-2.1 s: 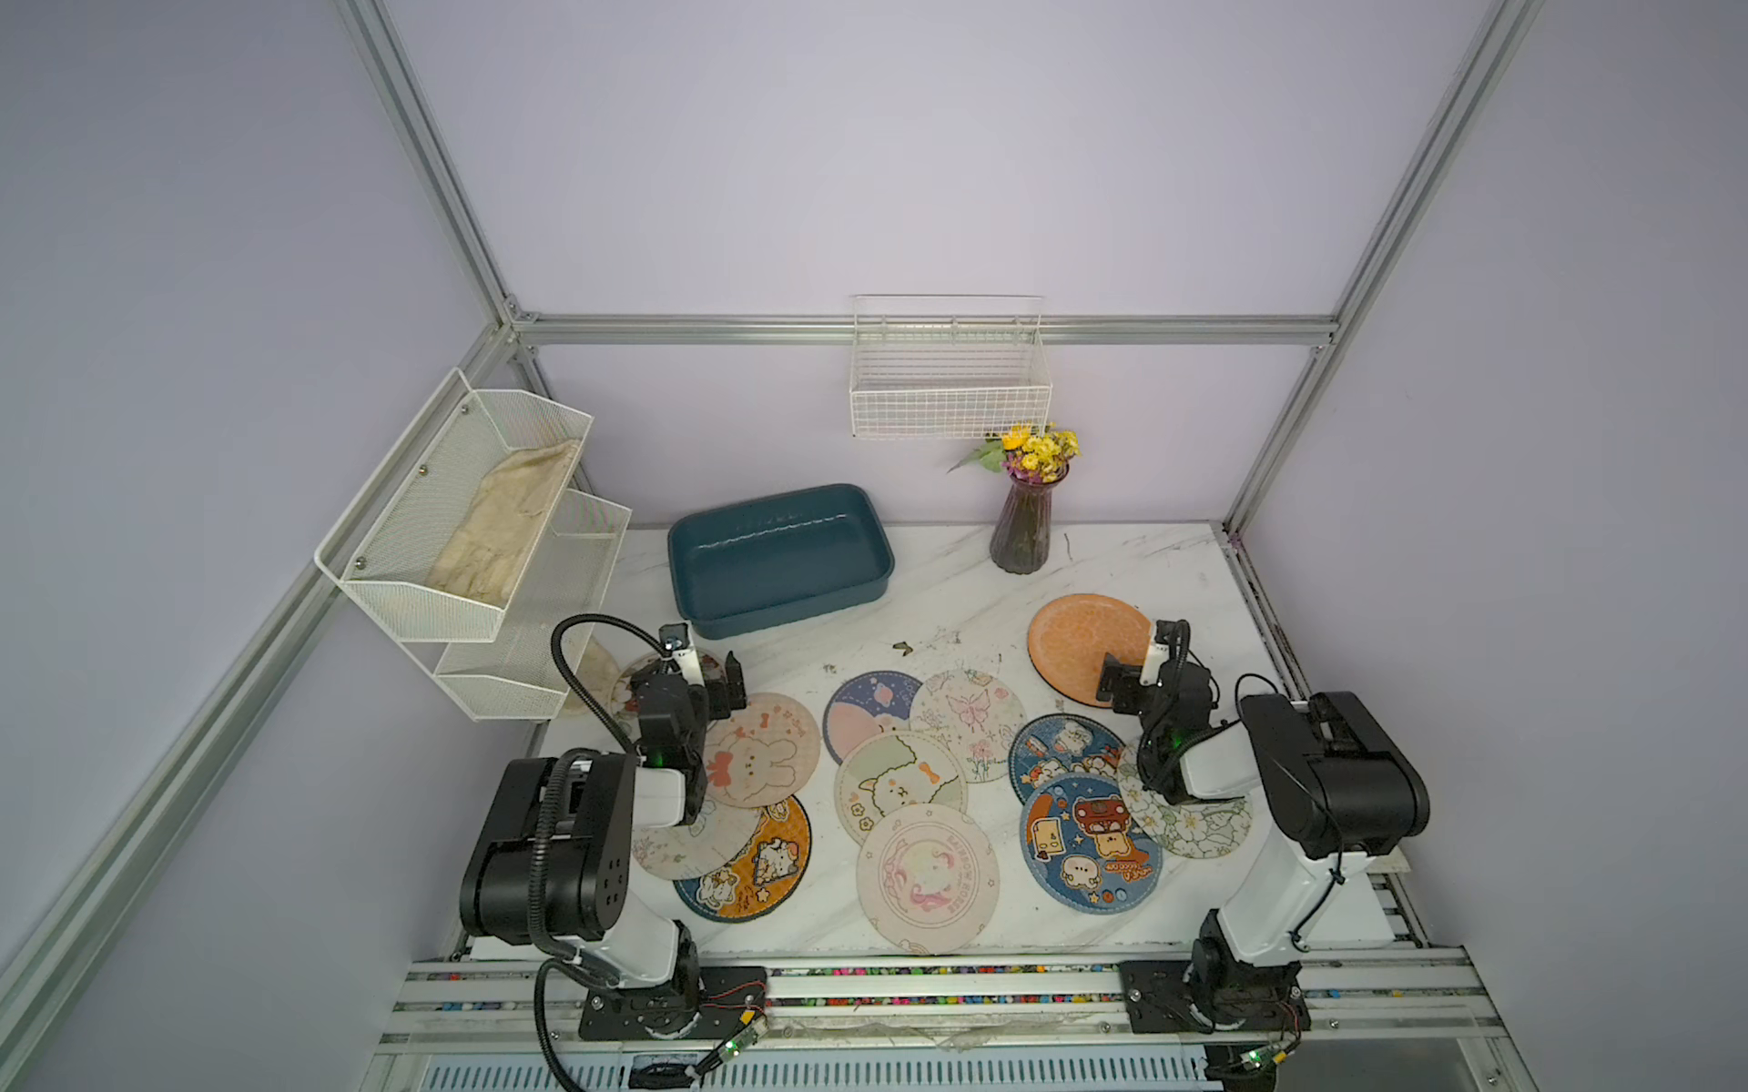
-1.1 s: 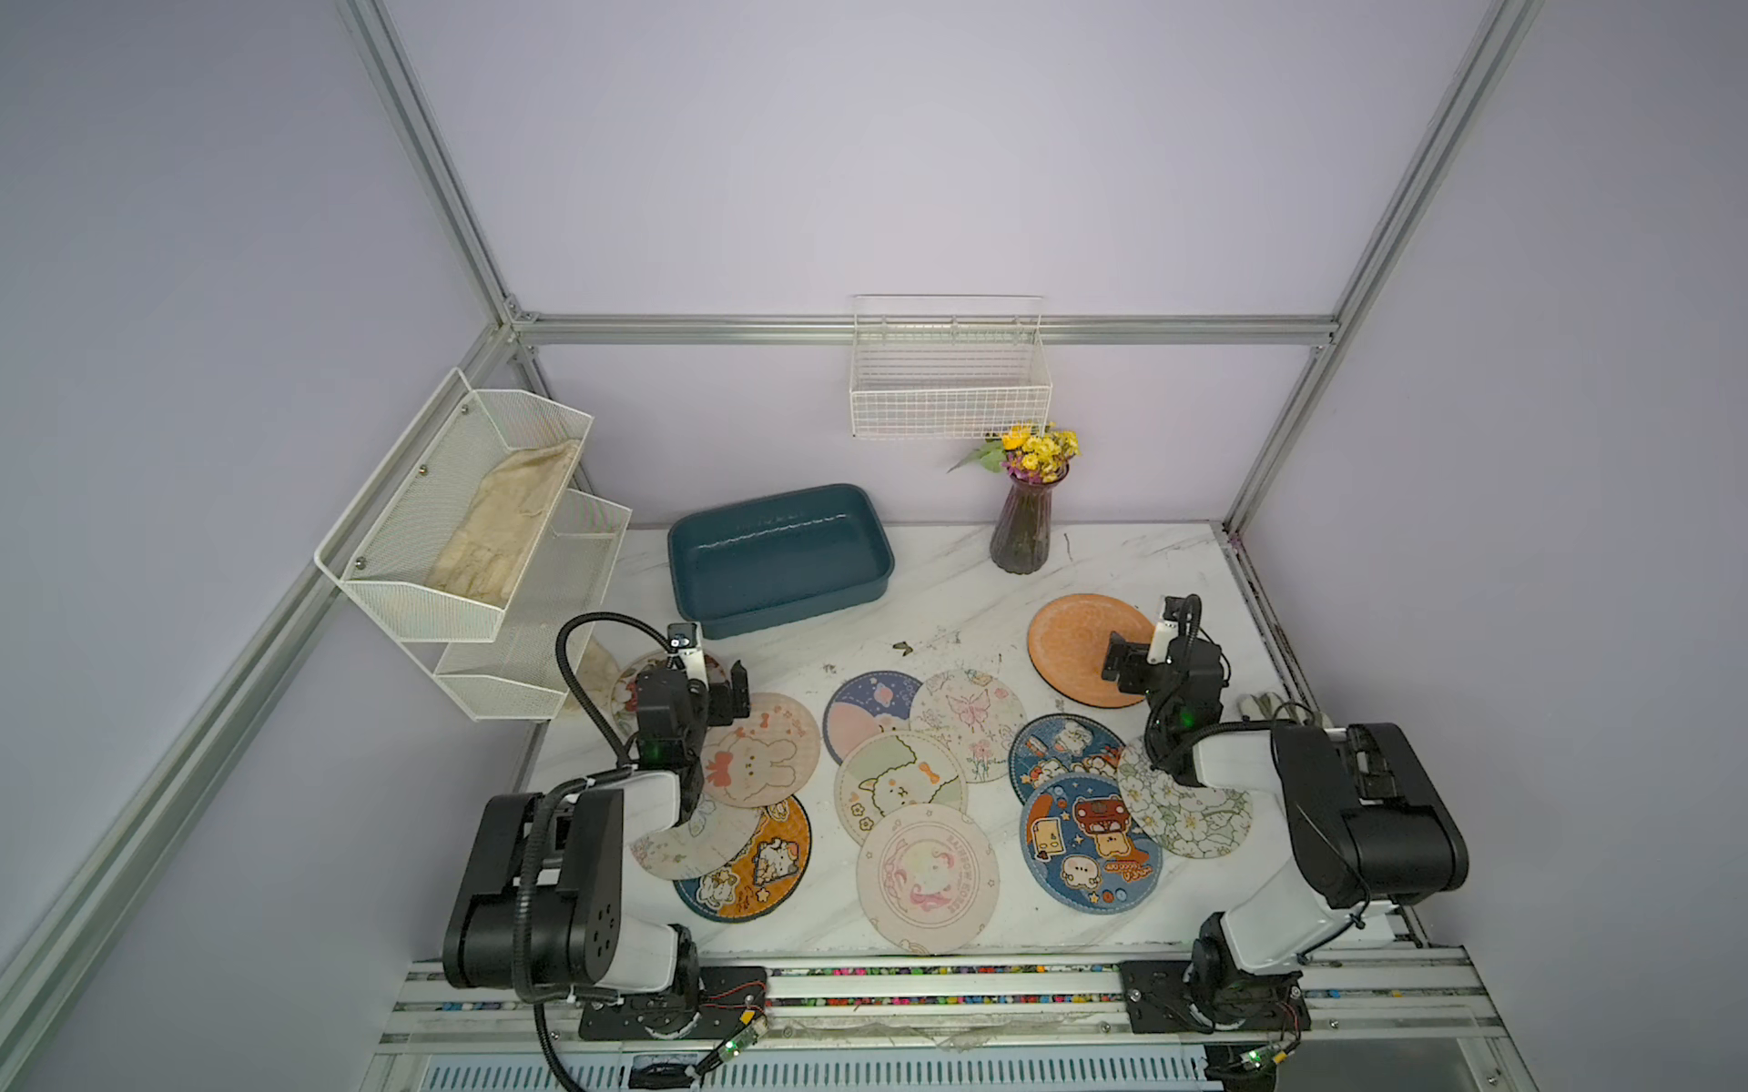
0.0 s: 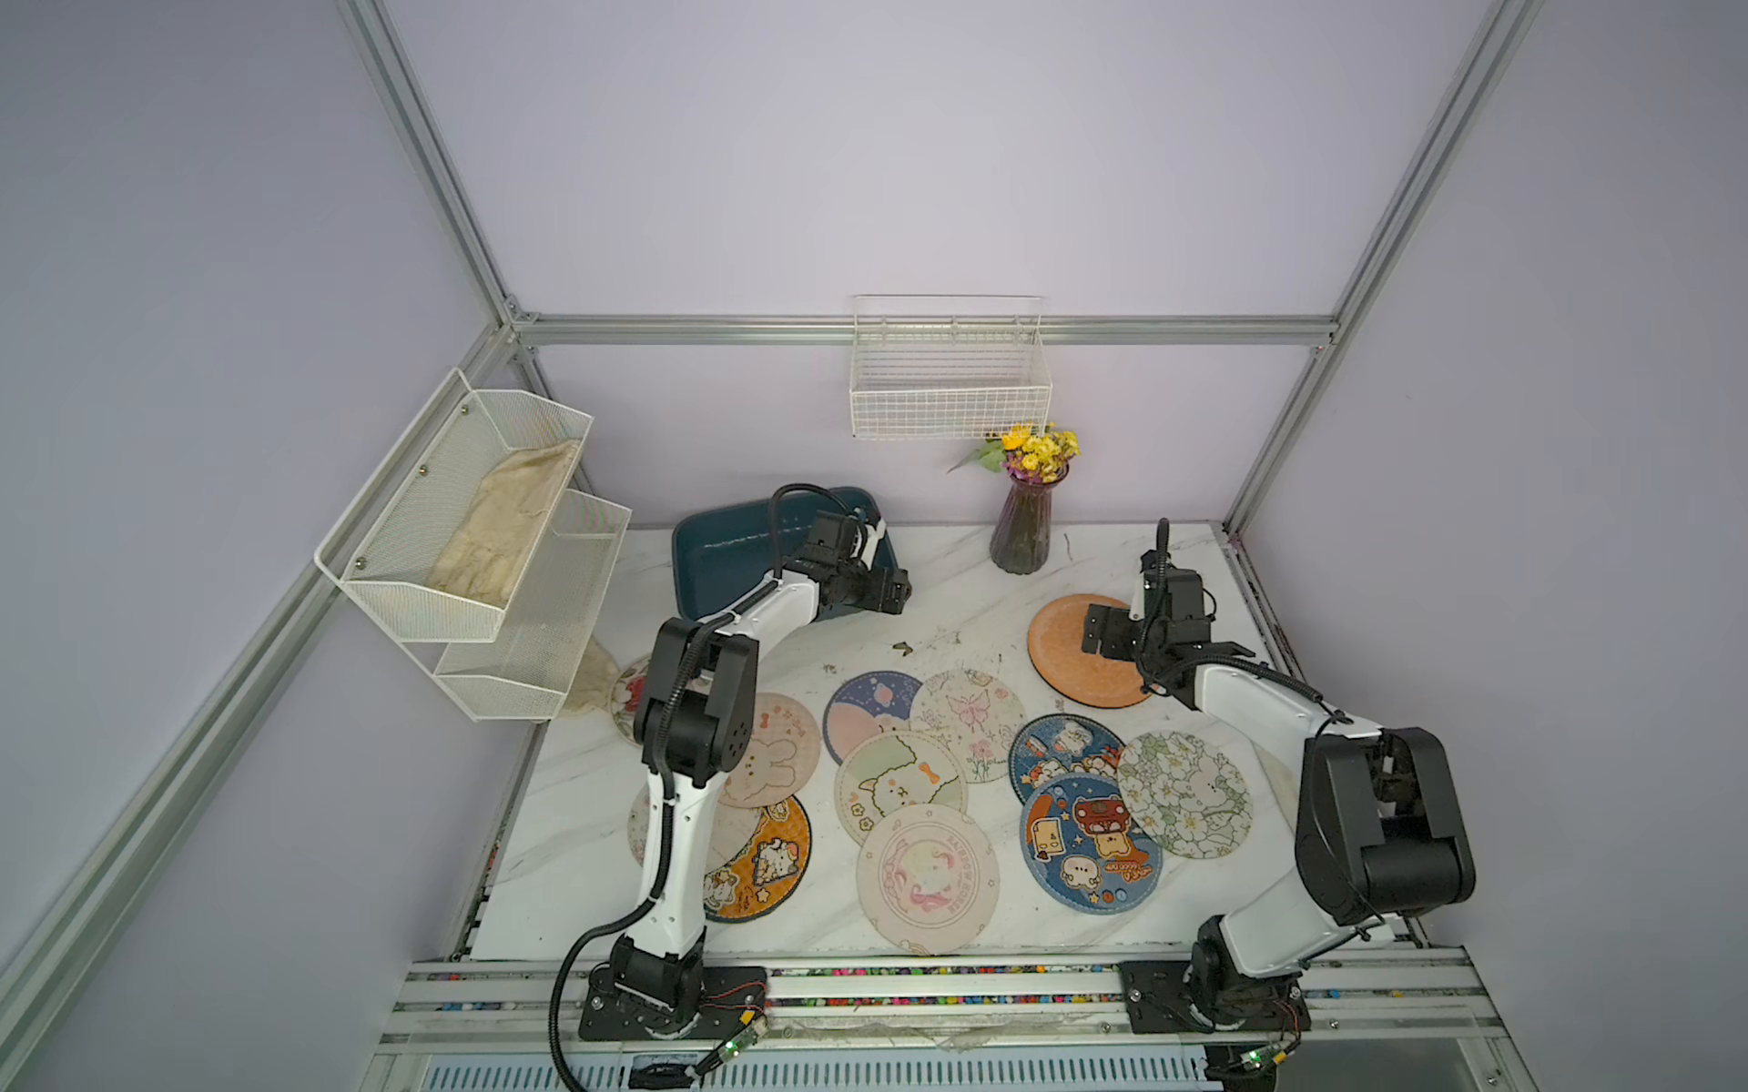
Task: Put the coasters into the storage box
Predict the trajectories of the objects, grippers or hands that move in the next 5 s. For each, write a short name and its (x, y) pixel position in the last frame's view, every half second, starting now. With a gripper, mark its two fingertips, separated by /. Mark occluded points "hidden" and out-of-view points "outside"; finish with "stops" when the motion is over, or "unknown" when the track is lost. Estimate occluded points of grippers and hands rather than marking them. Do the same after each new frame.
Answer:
teal storage box: (784, 560) (798, 566) (811, 573) (844, 579) (870, 581) (881, 581) stops
robot's left gripper: (861, 581)/(911, 590) (878, 589)/(928, 598) (924, 600)/(974, 608) (966, 613)/(1015, 619) (984, 620)/(1032, 625) (987, 620)/(1040, 624) (949, 571)/(1009, 577) (885, 662)/(947, 662) (847, 749)/(903, 742) (840, 793)/(890, 783) (839, 846)/(890, 835)
robot's right gripper: (1087, 620)/(1148, 629) (1085, 622)/(1147, 631) (1085, 622)/(1146, 632) (1085, 625)/(1146, 636) (1084, 626)/(1146, 637) (1078, 627)/(1138, 638) (1064, 634)/(1122, 645) (1036, 675)/(1083, 686) (974, 734)/(1015, 736) (955, 792)/(991, 788) (965, 843)/(1005, 837)

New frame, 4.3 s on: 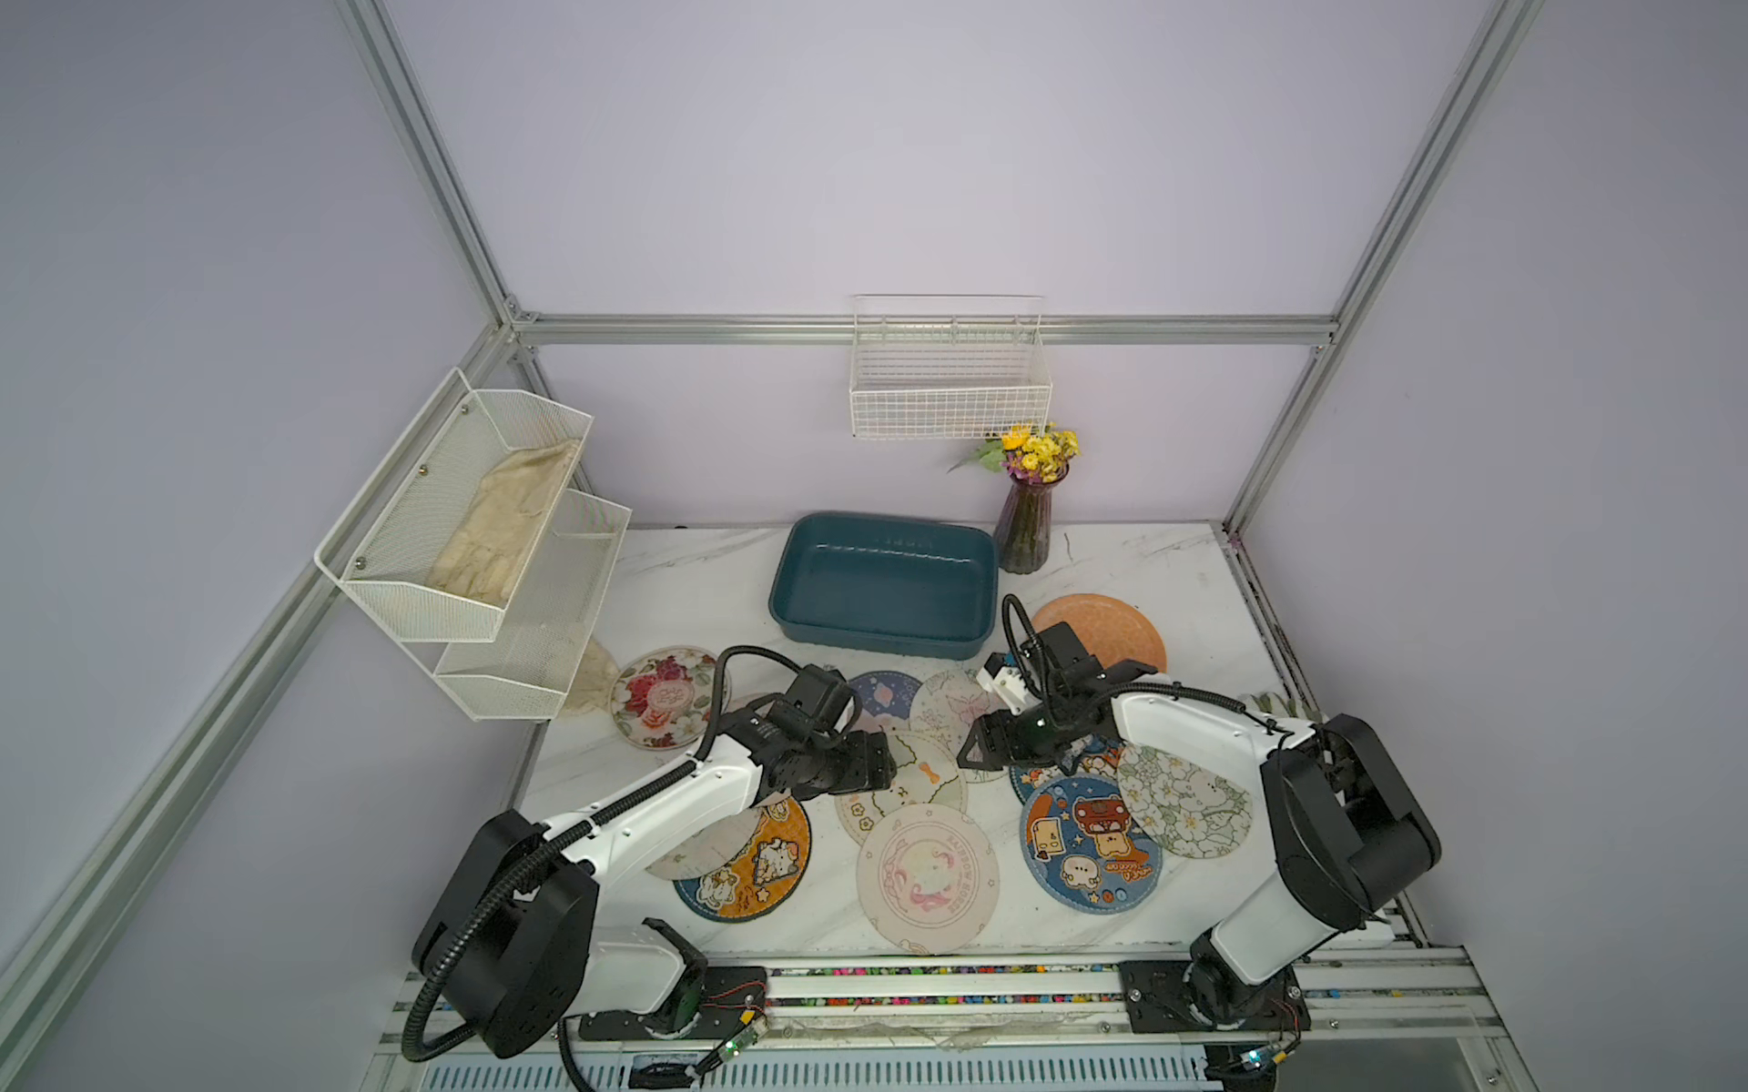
pale pink coaster: (929, 876) (929, 876) (929, 876) (929, 876) (929, 876) (926, 856) (898, 753) (925, 620) (913, 589) (893, 591) (888, 598)
robot's left gripper: (840, 779)/(894, 770) (838, 826)/(889, 816) (839, 875)/(890, 864) (857, 878)/(903, 869) (874, 876)/(910, 868) (889, 857)/(891, 857) (885, 738)/(887, 737) (920, 591)/(921, 591) (928, 574)/(929, 574) (827, 583)/(875, 578) (811, 586)/(871, 577)
robot's right gripper: (958, 764)/(995, 763) (962, 831)/(1000, 825) (972, 853)/(1013, 850) (966, 862)/(1007, 859) (957, 859)/(991, 857) (948, 857)/(989, 853) (943, 824)/(989, 824) (948, 784)/(993, 789) (957, 766)/(1001, 773) (957, 754)/(1005, 764) (954, 748)/(1004, 756)

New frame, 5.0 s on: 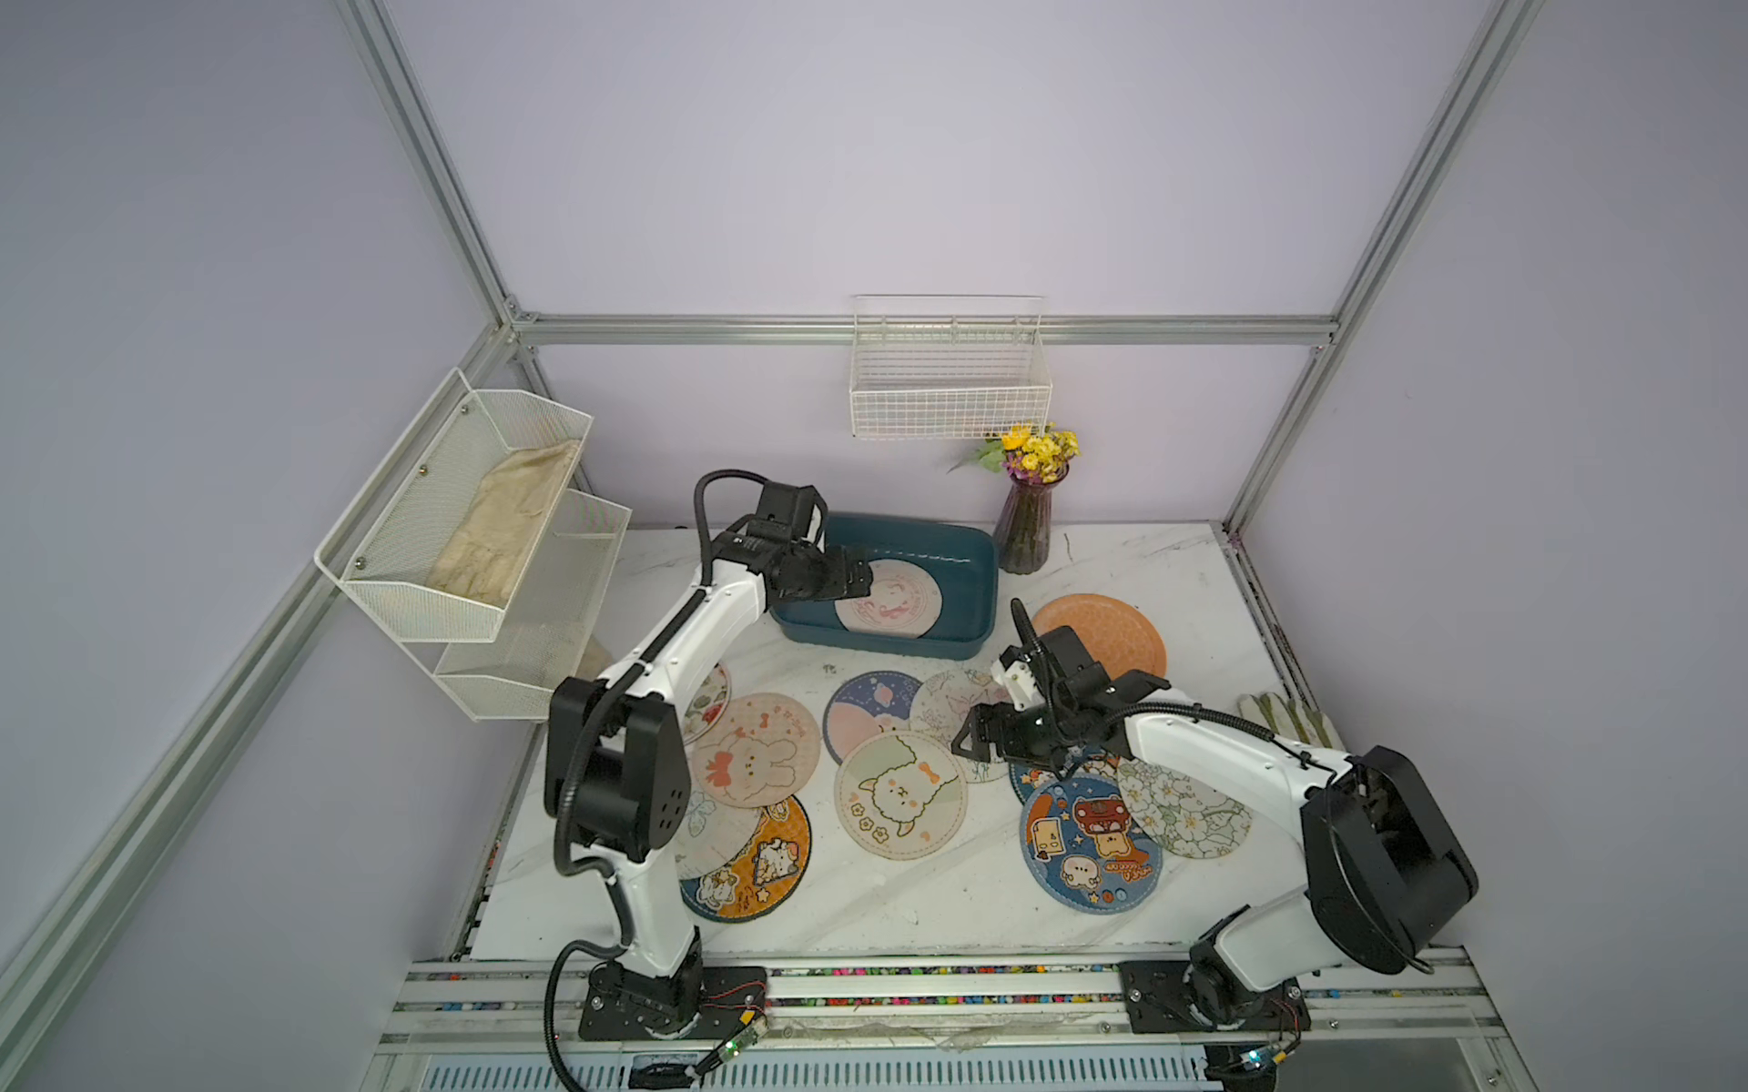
cream alpaca coaster: (901, 792) (901, 792) (901, 792) (901, 792) (901, 792) (901, 792) (901, 747) (901, 702) (871, 604) (867, 579) (889, 593)
robot's left gripper: (811, 586)/(871, 577) (813, 721)/(869, 706) (830, 787)/(880, 778) (829, 795)/(876, 788) (838, 794)/(882, 789) (841, 791)/(885, 787) (839, 793)/(886, 788) (821, 790)/(875, 779) stops
robot's right gripper: (954, 748)/(1004, 756) (953, 758)/(1004, 762) (938, 782)/(984, 782) (938, 784)/(982, 785) (934, 790)/(973, 791) (934, 791)/(960, 793) (946, 794)/(949, 795) (908, 708)/(912, 708) (867, 594)/(870, 595) (861, 566)/(864, 567) (925, 606)/(940, 610)

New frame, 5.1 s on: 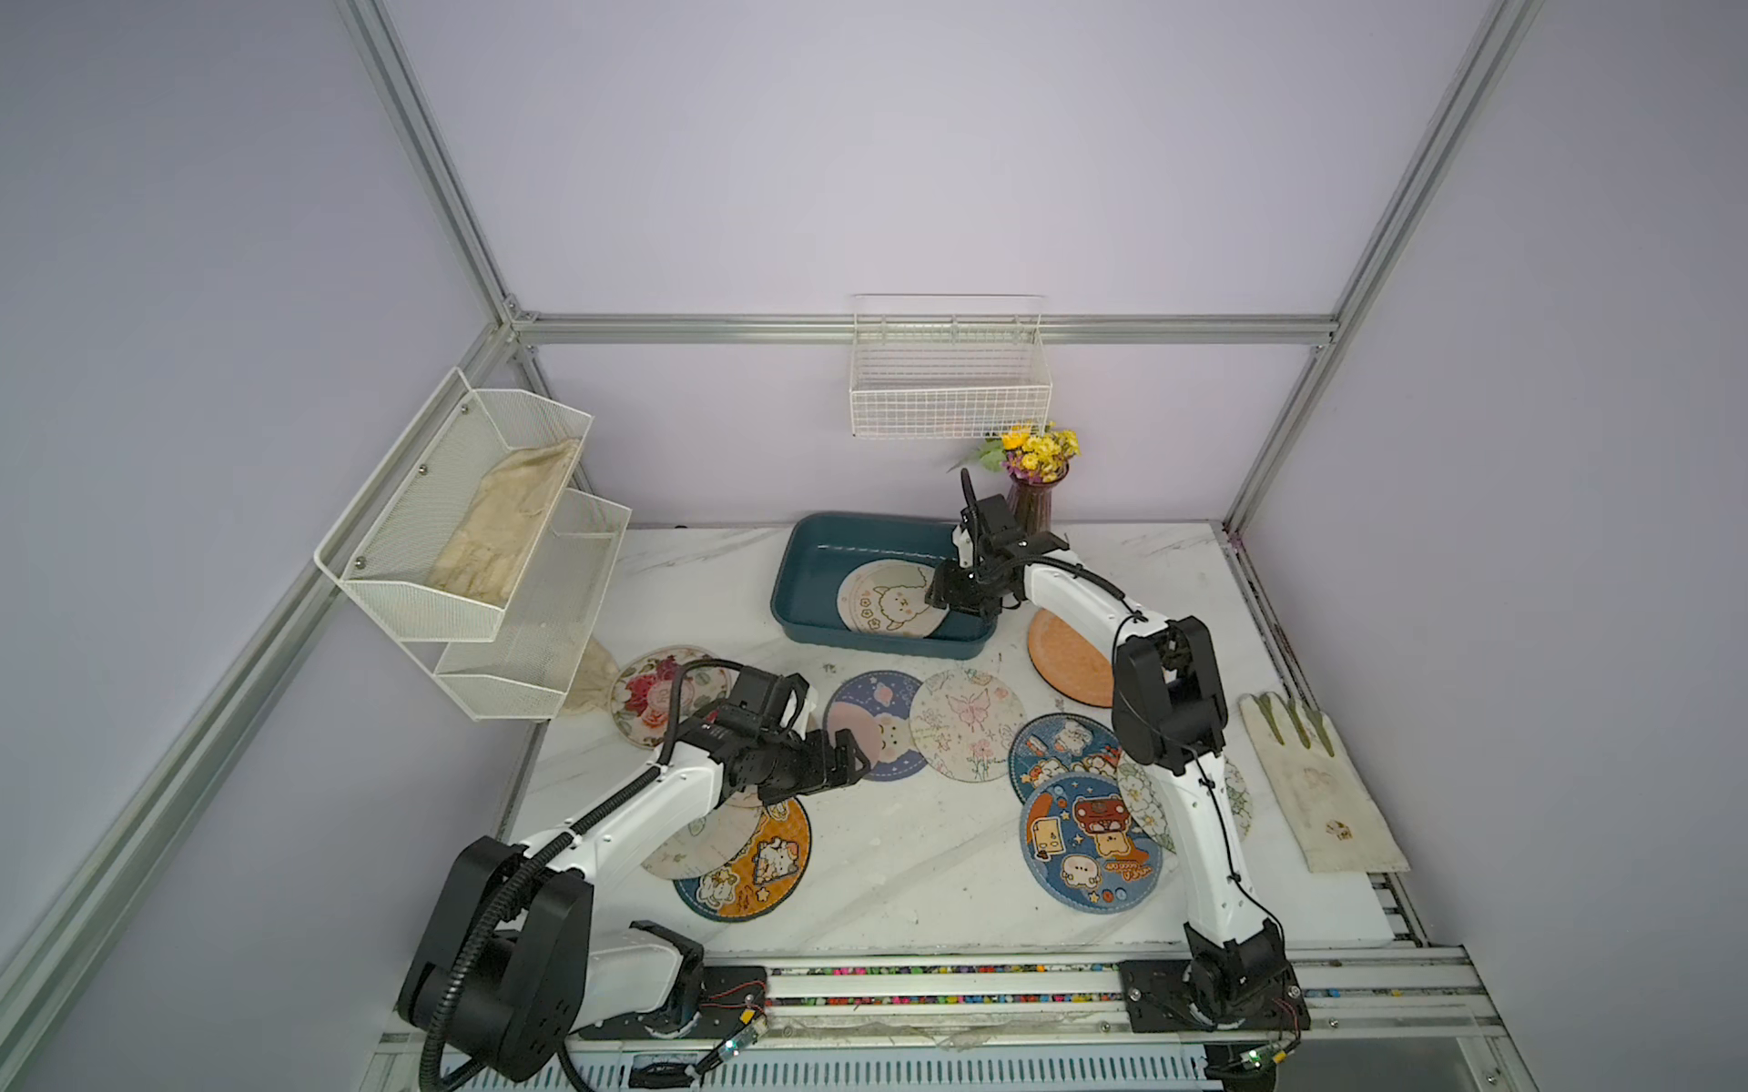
robot's left gripper: (812, 783)/(868, 768) (815, 778)/(871, 762) (824, 780)/(879, 767) (835, 779)/(891, 768) (837, 781)/(893, 772) (838, 780)/(894, 771) (839, 781)/(895, 771) (841, 782)/(898, 774) (850, 789)/(907, 783) (858, 789)/(916, 785) (864, 791)/(923, 787)
robot's right gripper: (924, 598)/(952, 605) (950, 601)/(991, 609) (1026, 708)/(1074, 726) (1098, 797)/(1159, 828) (1114, 830)/(1176, 871) (1104, 820)/(1163, 865) (1097, 821)/(1153, 868) (1066, 831)/(1126, 872) (1086, 831)/(1146, 881) (1108, 821)/(1164, 880) (1104, 810)/(1153, 872)

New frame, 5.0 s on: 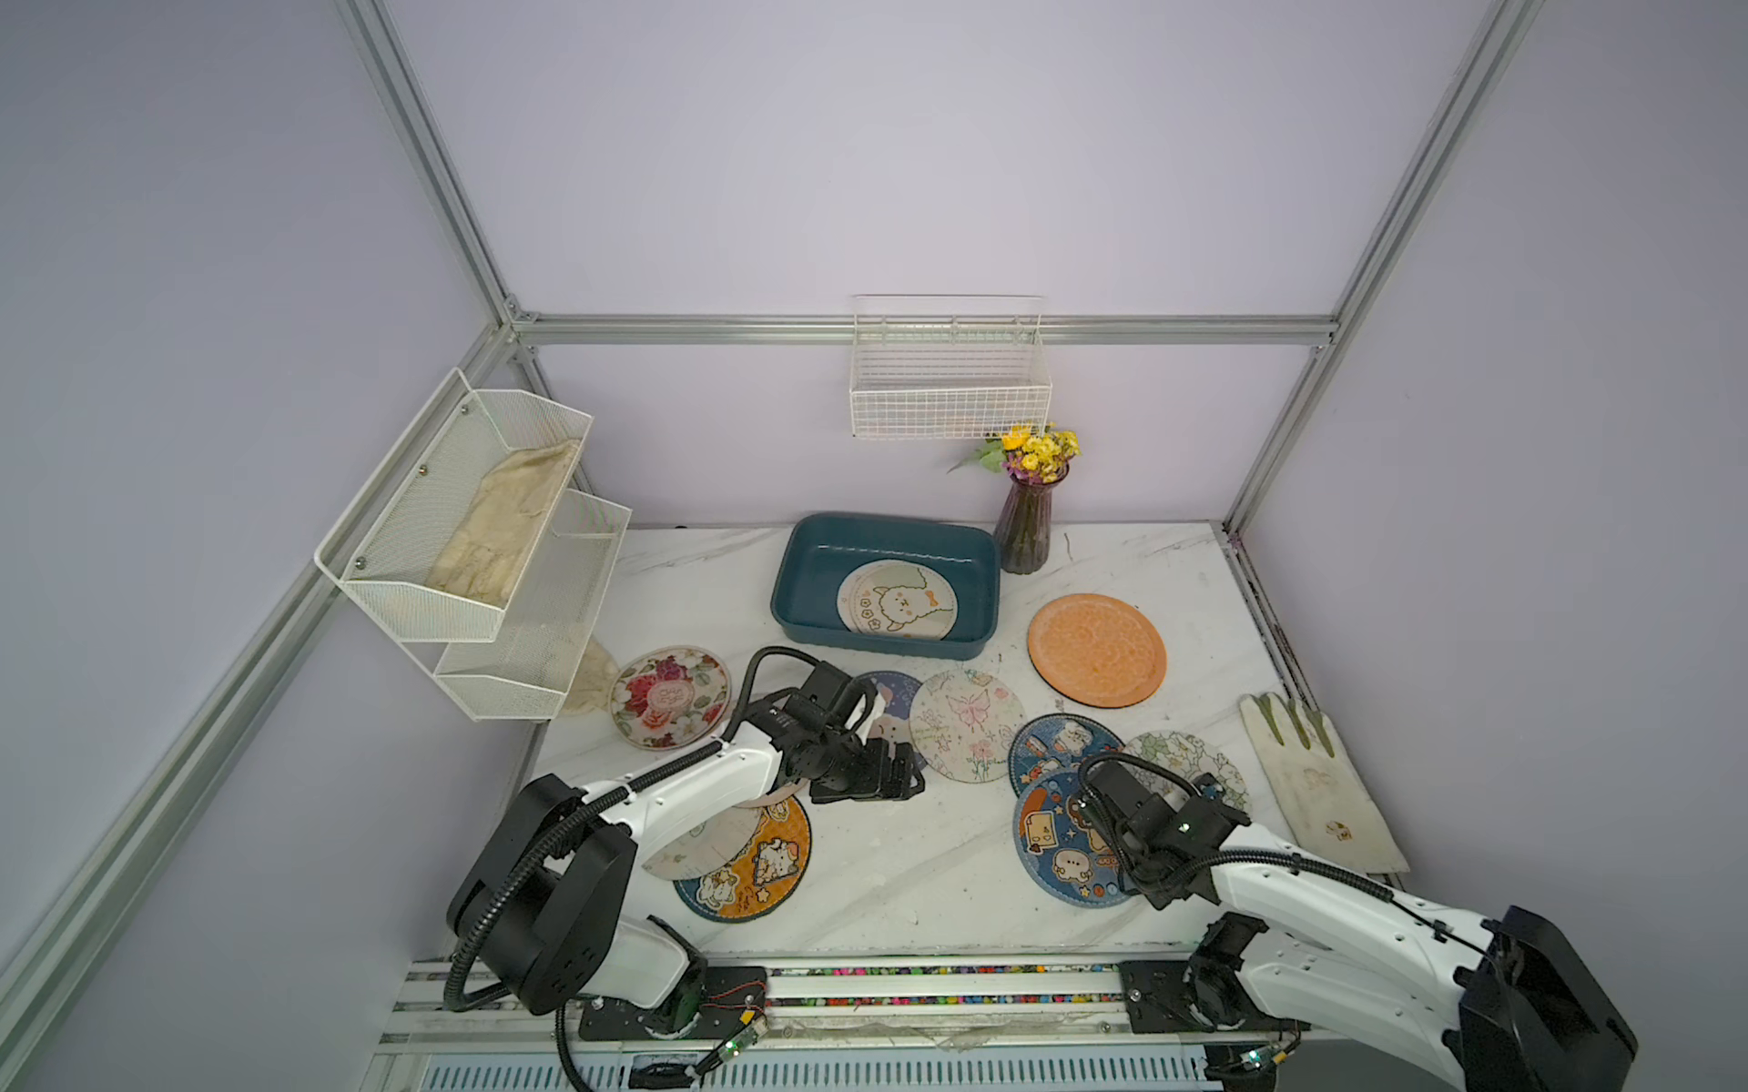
blue cartoon animal coaster: (1082, 838) (1076, 835) (1066, 833) (1048, 813) (999, 717) (928, 604) (886, 572) (904, 586) (915, 595) stops
robot's left gripper: (864, 791)/(923, 787) (870, 796)/(929, 794) (871, 793)/(931, 790) (870, 792)/(931, 788) (869, 783)/(930, 777) (854, 781)/(914, 769) (833, 787)/(894, 771) stops
robot's right gripper: (1102, 808)/(1151, 870) (1083, 812)/(1131, 865) (1106, 851)/(1116, 860) (1085, 812)/(1088, 814) (1012, 697)/(1015, 699) (936, 585)/(938, 586) (879, 560)/(881, 561) (928, 574)/(942, 581) (931, 572)/(967, 584) (988, 613)/(1036, 627) (1117, 688)/(1176, 729)

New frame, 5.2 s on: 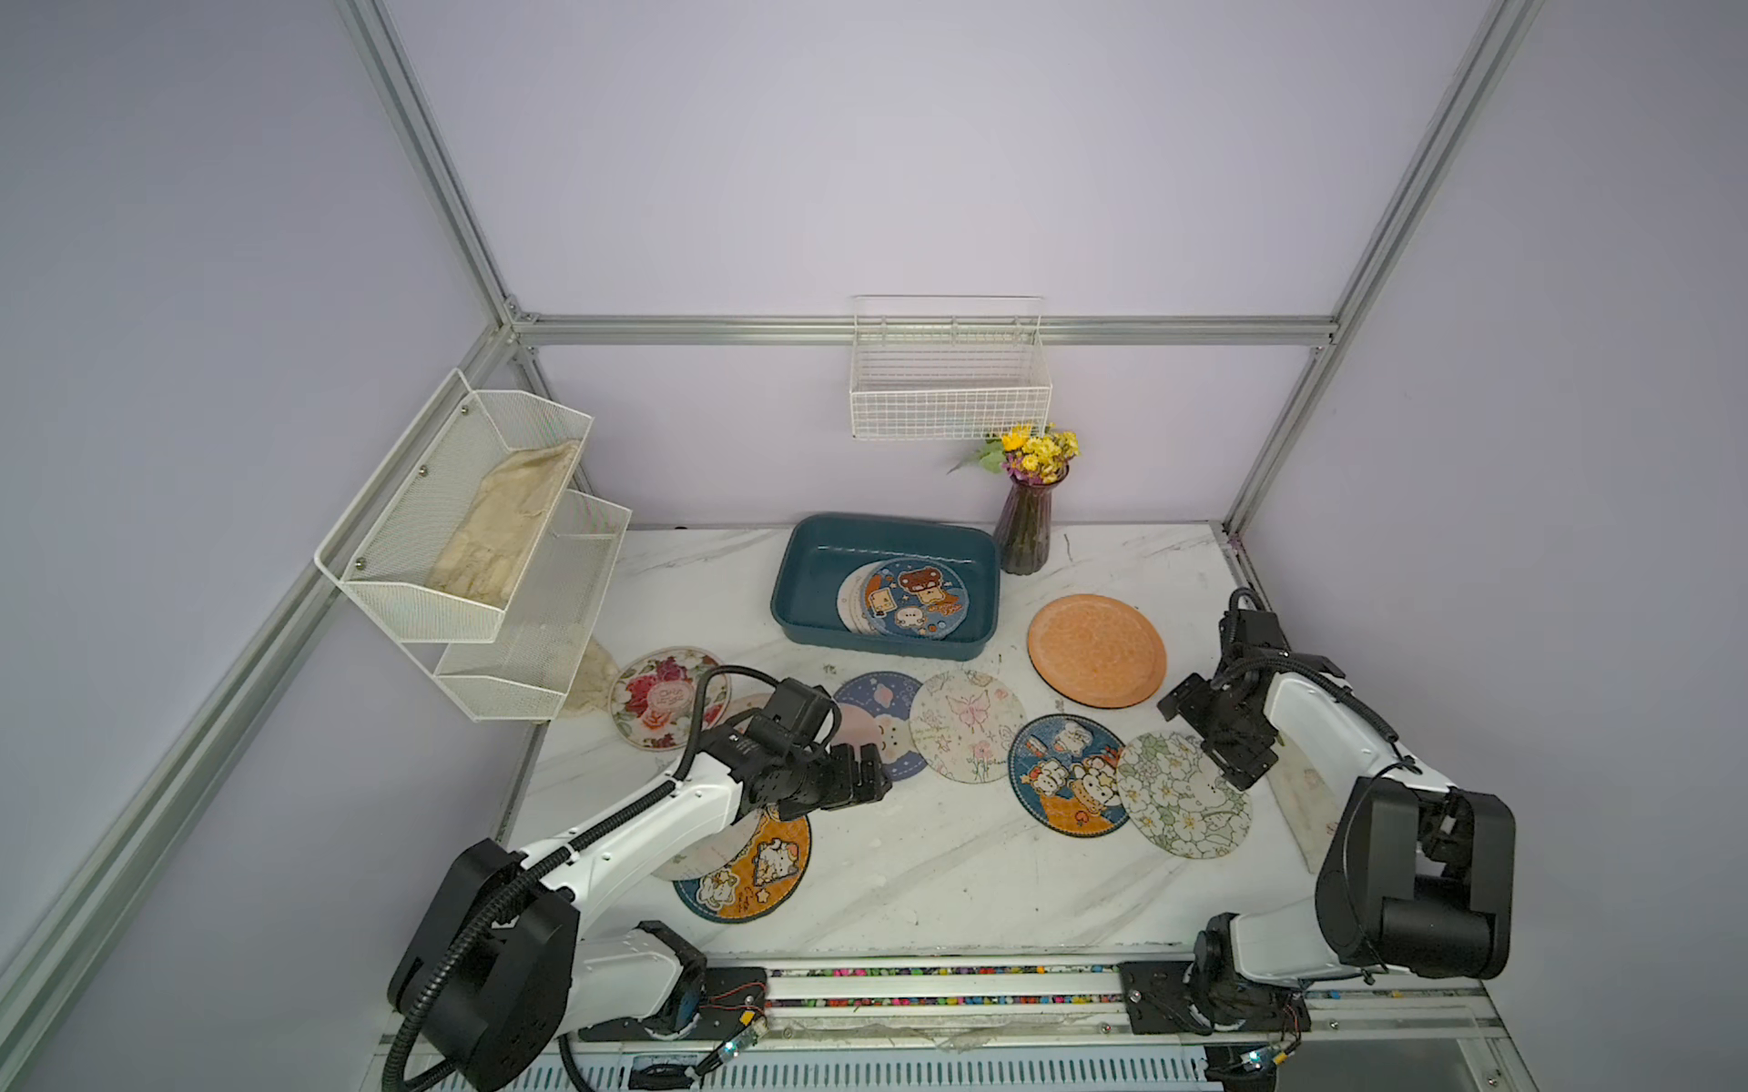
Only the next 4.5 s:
green floral coaster: (1183, 794) (1183, 794) (1183, 794) (1178, 788) (1155, 771) (1150, 767) (1135, 763) (1118, 757) (1101, 750) (1085, 744)
robot's right gripper: (1172, 719)/(1224, 773) (1220, 758)/(1264, 822) (1215, 776)/(1254, 836) (1217, 780)/(1244, 821) (1200, 763)/(1217, 790) (1191, 759)/(1222, 800) (1172, 764)/(1200, 797) (1145, 753)/(1162, 774) (1130, 742)/(1156, 767) (1122, 746)/(1141, 764)

